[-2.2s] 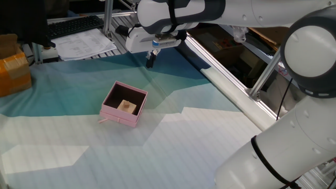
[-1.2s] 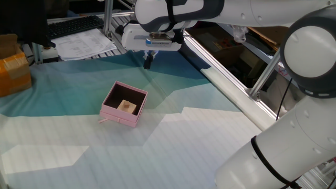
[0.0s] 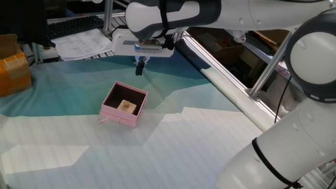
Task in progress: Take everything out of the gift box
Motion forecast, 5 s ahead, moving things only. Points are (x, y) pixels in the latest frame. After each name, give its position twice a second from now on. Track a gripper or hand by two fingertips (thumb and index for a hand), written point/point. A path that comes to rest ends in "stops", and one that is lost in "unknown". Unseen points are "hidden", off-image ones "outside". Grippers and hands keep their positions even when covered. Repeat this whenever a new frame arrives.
gripper: (139, 74)/(139, 74) (138, 76)/(138, 76) (137, 76)/(137, 76) (137, 77)/(137, 77) (133, 80)/(133, 80) (129, 86)/(129, 86) (126, 89)/(126, 89) (124, 93)/(124, 93) (125, 94)/(125, 94) (124, 98)/(124, 98) (124, 99)/(124, 99)

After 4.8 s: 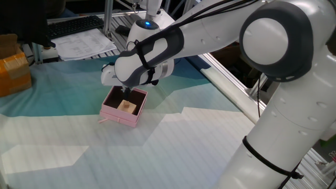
gripper: (124, 98)/(124, 98) (125, 100)/(125, 100) (126, 102)/(126, 102) (126, 102)/(126, 102) (126, 102)/(126, 102) (126, 102)/(126, 102) (136, 102)/(116, 102) (136, 103)/(116, 104) stops

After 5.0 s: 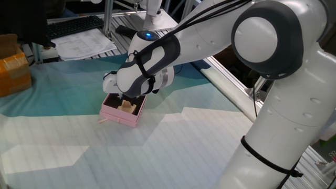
small wooden cube: (127, 104) (127, 104) (126, 103) (126, 102) (124, 102) (120, 104) (116, 107) (113, 109) (111, 113) (111, 114) (113, 116)
gripper: (135, 105)/(115, 105) (135, 105)/(115, 105) (132, 105)/(119, 105) (126, 102)/(123, 102) (125, 103)/(122, 103) (120, 105)/(117, 105) (117, 107)/(114, 107) (115, 110)/(112, 109) (112, 115)/(109, 115) stops

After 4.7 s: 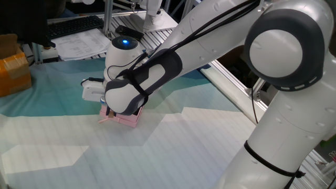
small wooden cube: (111, 114) (114, 118) (117, 121) (121, 124) (121, 124) (121, 124) (121, 124) (121, 124) (121, 126) stops
large wooden cube: (127, 108) (127, 108) (127, 108) (127, 108) (127, 108) (127, 108) (127, 108) (127, 108) (130, 106) (133, 104) (128, 106)
gripper: (112, 115)/(109, 114) (112, 115)/(109, 114) (112, 115)/(109, 114) (112, 115)/(109, 114) (122, 115)/(99, 113) (123, 109)/(99, 106) (128, 98)/(105, 96) (131, 95)/(108, 93) (132, 94)/(110, 91) (132, 97)/(110, 94) (132, 98)/(110, 95)

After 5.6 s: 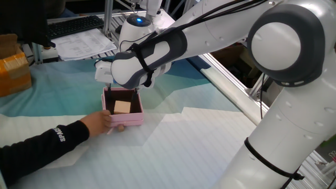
human hand: (106, 111)/(111, 114) (105, 110)/(113, 113) (65, 107)/(72, 109) outside outside outside outside outside outside outside outside
gripper: (131, 99)/(110, 97) (131, 101)/(109, 98) (131, 102)/(109, 99) (132, 104)/(111, 101) (133, 106)/(112, 101) (133, 107)/(113, 102) stops

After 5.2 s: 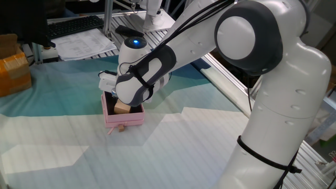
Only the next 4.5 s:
large wooden cube: (123, 107) (123, 104) (122, 100) (122, 98) (120, 99) (115, 99) (110, 98) (104, 98) stops
gripper: (132, 109)/(114, 105) (129, 109)/(116, 105) (130, 101)/(116, 98) (129, 96)/(115, 94) (127, 98)/(112, 95) (124, 99)/(108, 96) (118, 98)/(103, 95) (113, 97)/(97, 94) stops

